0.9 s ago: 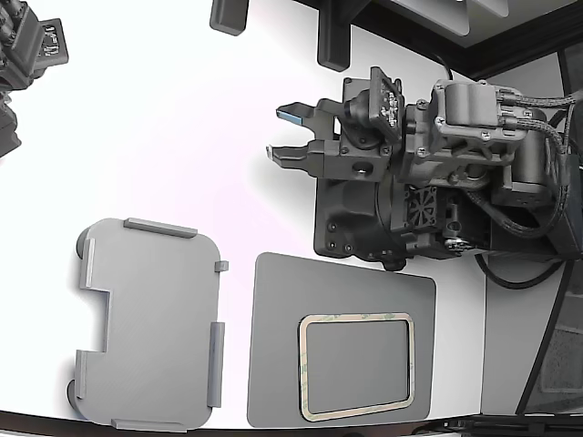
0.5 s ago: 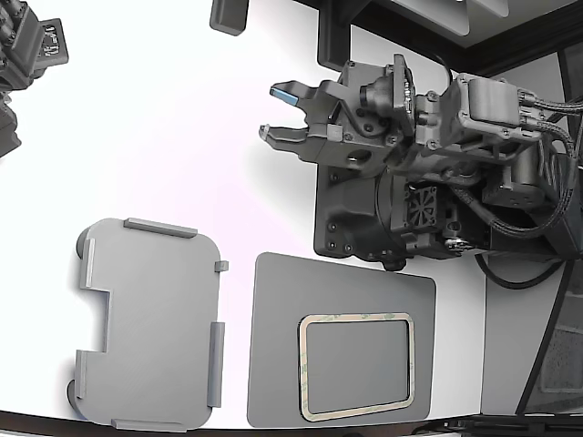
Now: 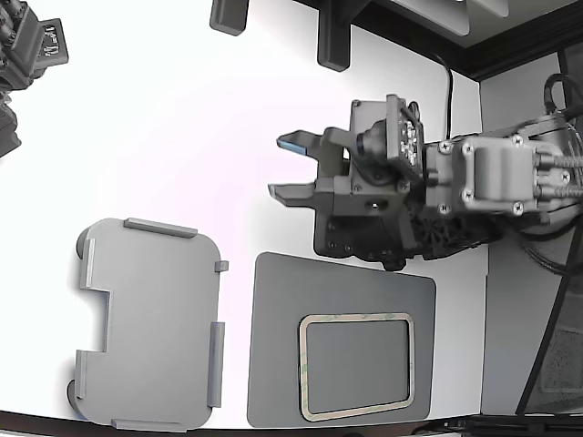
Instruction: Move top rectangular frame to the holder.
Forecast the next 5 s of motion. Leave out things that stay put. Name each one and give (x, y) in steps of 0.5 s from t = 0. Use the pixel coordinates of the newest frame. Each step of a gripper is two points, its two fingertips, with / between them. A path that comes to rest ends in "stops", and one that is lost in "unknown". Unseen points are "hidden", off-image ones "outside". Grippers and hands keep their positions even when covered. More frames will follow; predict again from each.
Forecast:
beige rectangular frame: (357, 366) (357, 366) (357, 366) (357, 366) (357, 366) (358, 374) (359, 387) (308, 400) (217, 349) (162, 340) (149, 332)
right gripper: (278, 142)/(269, 190) (302, 232)/(299, 277) (322, 278)/(322, 319) (340, 295)/(340, 329) (345, 308)/(345, 328) (346, 320)/(346, 330) (350, 332)/(350, 339) (324, 335)/(322, 343) (258, 300)/(255, 306) (212, 296)/(210, 301) (200, 294)/(198, 300)

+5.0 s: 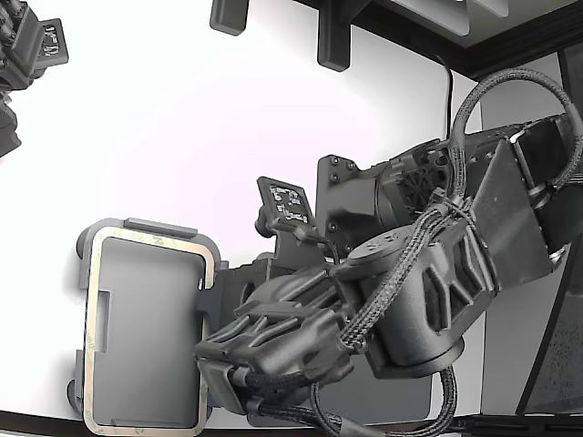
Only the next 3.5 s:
right gripper: (200, 294)/(198, 300) (206, 292)/(203, 298) (206, 290)/(203, 296) (207, 288)/(204, 295) (208, 286)/(201, 294) (212, 270)/(199, 281) (222, 200)/(199, 217) (228, 157)/(199, 178)

